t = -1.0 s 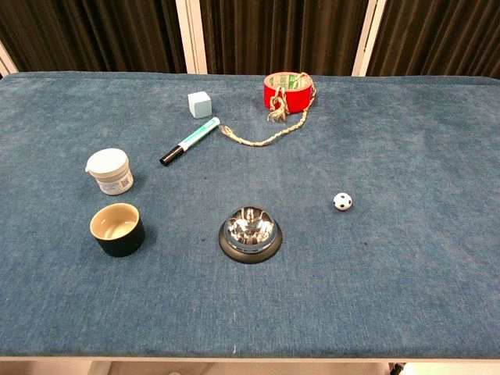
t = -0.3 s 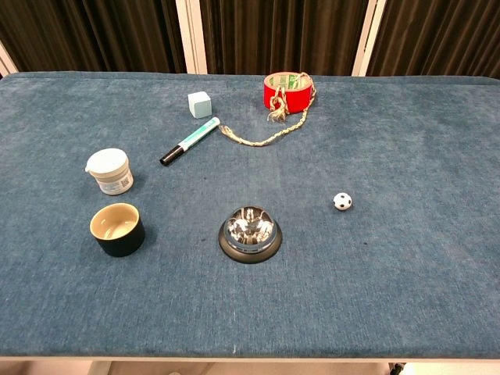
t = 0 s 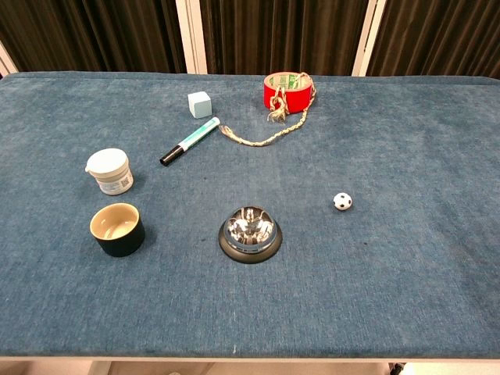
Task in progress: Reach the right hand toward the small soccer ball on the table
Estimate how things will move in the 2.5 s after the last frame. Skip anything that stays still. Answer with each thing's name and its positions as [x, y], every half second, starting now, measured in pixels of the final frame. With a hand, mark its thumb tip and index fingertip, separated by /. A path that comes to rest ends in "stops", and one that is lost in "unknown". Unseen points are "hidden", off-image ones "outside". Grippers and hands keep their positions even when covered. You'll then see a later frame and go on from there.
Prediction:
right robot hand: outside [423, 214]/[401, 180] [393, 212]/[377, 184] [363, 214]/[347, 187] [346, 217]/[332, 195] [343, 215]/[336, 196]

